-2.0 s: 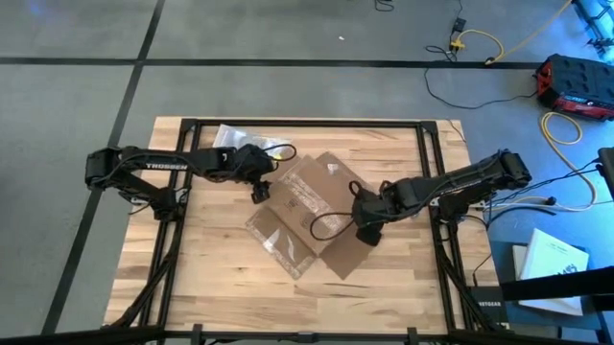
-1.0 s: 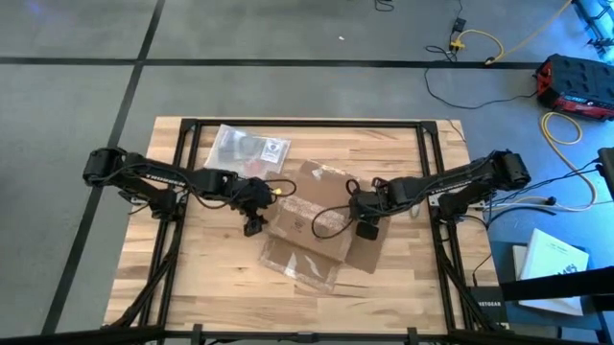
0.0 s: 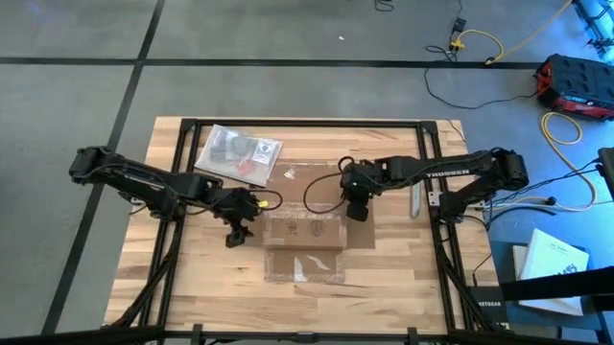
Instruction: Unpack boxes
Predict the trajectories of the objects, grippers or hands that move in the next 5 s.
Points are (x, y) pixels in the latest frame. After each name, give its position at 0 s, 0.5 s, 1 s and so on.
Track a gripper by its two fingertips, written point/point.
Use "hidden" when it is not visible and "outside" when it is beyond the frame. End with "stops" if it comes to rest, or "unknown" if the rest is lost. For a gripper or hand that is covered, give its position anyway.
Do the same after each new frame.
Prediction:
robot's left gripper: (255, 221)/(255, 235) (261, 201)/(263, 215) (270, 196)/(273, 209) (270, 197)/(272, 210) (270, 197)/(272, 210) (273, 190)/(275, 204) (274, 183)/(276, 197) (274, 183)/(277, 197) (282, 178)/(285, 192) stops
robot's right gripper: (348, 197)/(349, 193) (346, 187)/(347, 182) (345, 189)/(347, 183) (345, 188)/(347, 183) (345, 188)/(347, 183) (345, 188)/(347, 183) (345, 189)/(347, 183) (345, 189)/(347, 183) (345, 189)/(347, 183) (343, 185)/(343, 179) (334, 184)/(335, 179)

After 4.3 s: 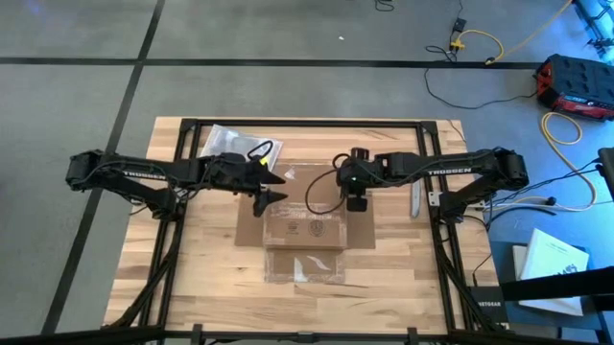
gray utility knife: (415, 197) (415, 197) (415, 197) (415, 197) (415, 197) (415, 197) (414, 198) (405, 200) (396, 201) stops
robot's left gripper: (286, 182)/(288, 195) (286, 181)/(288, 194) (286, 178)/(289, 190) (286, 173)/(290, 184) (289, 175)/(294, 187) (290, 177)/(294, 189) (289, 180)/(294, 192) (289, 181)/(294, 192) (289, 181)/(294, 192) (285, 190)/(289, 202) (284, 197)/(287, 208)
robot's right gripper: (343, 184)/(343, 178) (338, 184)/(339, 178) (332, 195)/(333, 189) (336, 180)/(342, 170) (367, 171)/(382, 158) (397, 195)/(414, 185) (401, 202)/(418, 194) (389, 204)/(407, 199) (381, 191)/(399, 187) (388, 193)/(407, 192) (384, 193)/(403, 192)

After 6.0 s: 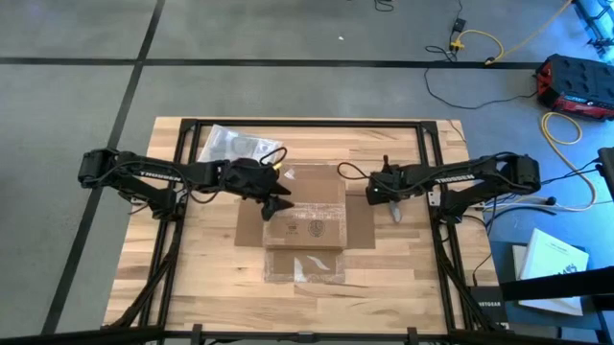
gray utility knife: (392, 203) (379, 189) (363, 158) (333, 157) stops
robot's left gripper: (291, 194)/(294, 205) (295, 181)/(299, 190) (299, 141)/(300, 141) (299, 139)/(299, 139) (299, 145)/(301, 147) (291, 161)/(297, 163) (277, 174)/(286, 176) stops
robot's right gripper: (385, 196)/(391, 195) (370, 181)/(376, 178) (352, 151)/(356, 143) (327, 147)/(328, 138) (323, 151)/(325, 143) (324, 149)/(326, 141) (328, 152)/(329, 144) stops

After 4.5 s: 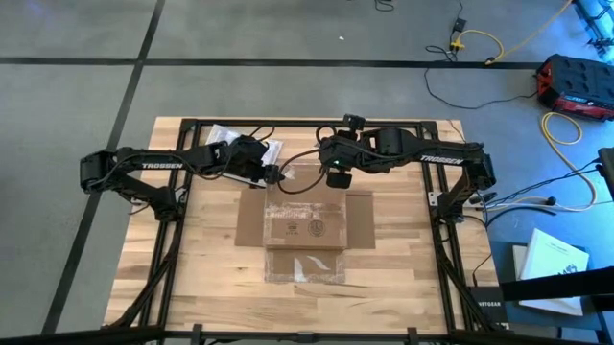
gray utility knife: (334, 160) (334, 160) (334, 160) (334, 160) (334, 162) (334, 161) (331, 160) (328, 157) (325, 155) (319, 164) (316, 166)
robot's left gripper: (276, 175)/(285, 177) (276, 175)/(285, 177) (276, 175)/(285, 177) (276, 175)/(285, 177) (276, 175)/(285, 177) (276, 174)/(285, 176) (287, 166)/(294, 167) (288, 163)/(295, 167) (283, 168)/(290, 173) stops
robot's right gripper: (331, 150)/(333, 141) (331, 150)/(333, 141) (331, 150)/(333, 141) (331, 150)/(333, 141) (330, 154)/(332, 146) (329, 154)/(331, 145) (325, 157)/(328, 148) (322, 150)/(326, 143) (315, 148)/(320, 141) (306, 164)/(309, 156) (301, 166)/(303, 158)

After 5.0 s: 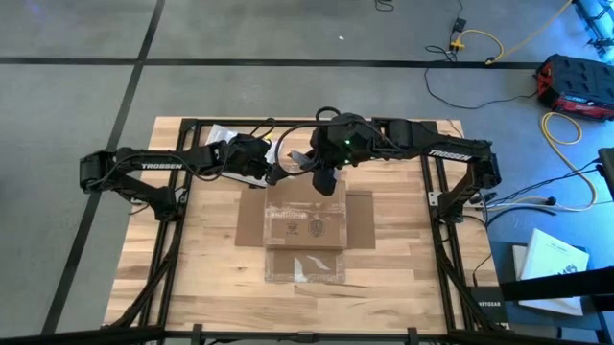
robot's right gripper: (301, 166)/(303, 159) (303, 167)/(305, 160) (304, 167)/(307, 160) (305, 168)/(307, 160) (305, 168)/(307, 160) (304, 168)/(307, 160) (304, 168)/(307, 160) (304, 171)/(306, 163) (303, 174)/(305, 166) (304, 174)/(306, 167) (308, 178)/(309, 170)

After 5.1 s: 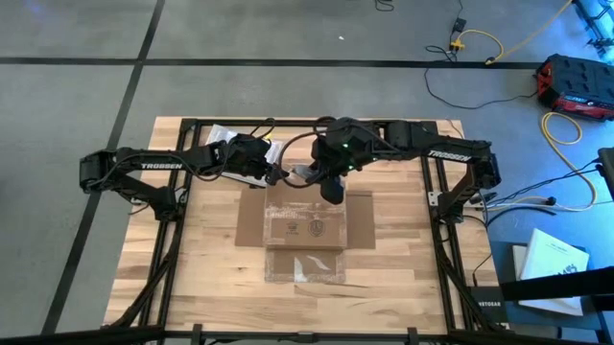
gray utility knife: (319, 176) (316, 182) (314, 183) (314, 183) (319, 190) (323, 198) (323, 203) stops
robot's left gripper: (282, 169)/(289, 173) (282, 169)/(289, 173) (282, 169)/(289, 173) (282, 169)/(289, 173) (282, 169)/(289, 173) (282, 168)/(290, 172) (282, 186)/(289, 191) (288, 206)/(291, 212) (300, 203)/(302, 213) (310, 191)/(310, 206) (317, 193)/(317, 208)
robot's right gripper: (307, 181)/(308, 172) (304, 187)/(305, 178) (299, 184)/(302, 176) (299, 178)/(303, 171) (303, 178)/(307, 171) (315, 202)/(318, 194) (312, 210)/(313, 202) (309, 212)/(310, 202) (310, 212)/(310, 194) (330, 212)/(330, 193) (343, 208)/(344, 189)

